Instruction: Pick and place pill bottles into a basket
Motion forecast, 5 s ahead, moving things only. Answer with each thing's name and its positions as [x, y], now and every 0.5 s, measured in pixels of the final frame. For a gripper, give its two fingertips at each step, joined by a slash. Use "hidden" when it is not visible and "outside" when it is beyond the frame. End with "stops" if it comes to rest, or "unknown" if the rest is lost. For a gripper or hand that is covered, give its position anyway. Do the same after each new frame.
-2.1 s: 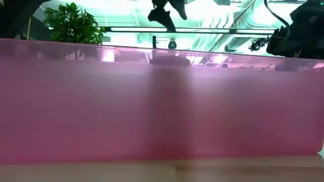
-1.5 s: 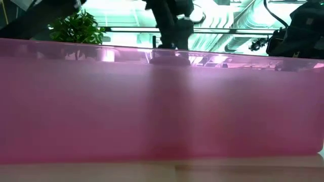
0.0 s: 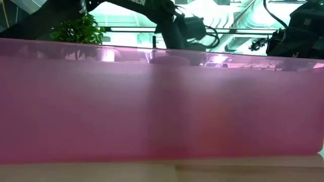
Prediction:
white pill bottle: hidden hidden hidden hidden hidden hidden hidden hidden [169, 7] [152, 1] hidden
left gripper: [190, 95]/[202, 91] [193, 102]/[206, 99] [194, 105]/[206, 102] [195, 109]/[206, 107] [195, 108]/[204, 107] [195, 104]/[204, 103] [194, 85]/[203, 82] [181, 59]/[188, 55] [167, 21]/[175, 14] outside outside

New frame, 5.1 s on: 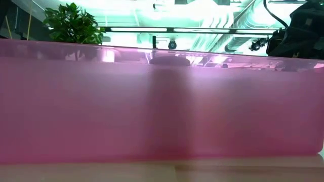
white pill bottle: hidden hidden [96, 12] [102, 33] [103, 55] [103, 76] [102, 84] [89, 84] [89, 85] [91, 96] [93, 99]
left gripper: outside outside outside [114, 33]/[116, 18] [113, 53]/[118, 42] [112, 73]/[119, 65] [111, 81]/[119, 74] [98, 79]/[105, 72] [98, 80]/[105, 73] [101, 88]/[106, 81] [109, 85]/[104, 71]

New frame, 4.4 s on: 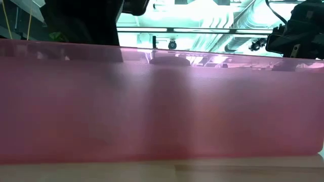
white pill bottle: [91, 96] [93, 99] [94, 101] stops
left gripper: [100, 88]/[106, 82] [108, 85]/[105, 73] [116, 82]/[103, 63] [131, 59]/[113, 28] outside [147, 12]/[163, 0] [140, 30]/[155, 22] [140, 51]/[154, 47] [145, 60]/[160, 56] [147, 65]/[166, 60] [148, 84]/[167, 82]

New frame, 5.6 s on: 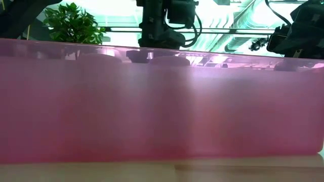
left gripper: [148, 87]/[167, 85] [148, 88]/[168, 85] [150, 95]/[169, 93] [153, 97]/[172, 95] [153, 104]/[170, 103] [154, 106]/[166, 104] [154, 106]/[164, 104] [153, 101]/[163, 99] [152, 74]/[160, 71] [151, 30]/[158, 26] outside

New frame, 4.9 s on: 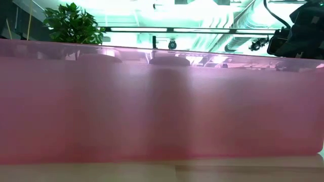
white pill bottle: hidden hidden [92, 1] [88, 33] hidden hidden hidden hidden hidden hidden hidden
left gripper: outside outside outside [93, 36]/[87, 26] [110, 83]/[109, 77] [119, 91]/[118, 85] [124, 97]/[123, 92] [119, 102]/[116, 97] [125, 84]/[119, 72] outside outside

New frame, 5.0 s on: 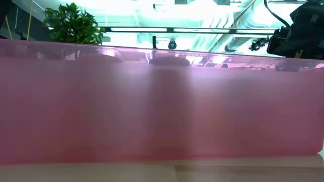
left gripper: outside outside [124, 6]/[114, 0] [108, 12]/[100, 0] [96, 23]/[93, 5] [89, 26]/[84, 6] [82, 32]/[74, 10] [79, 38]/[68, 29] [76, 42]/[64, 42] [75, 40]/[67, 35] [75, 40]/[68, 35]
right gripper: [277, 76]/[296, 76] [277, 76]/[296, 75] [277, 76]/[296, 75] [256, 63]/[267, 38] [249, 47]/[263, 18] [255, 26]/[277, 5] [254, 25]/[273, 1] [250, 33]/[263, 13] [249, 36]/[260, 17] stops

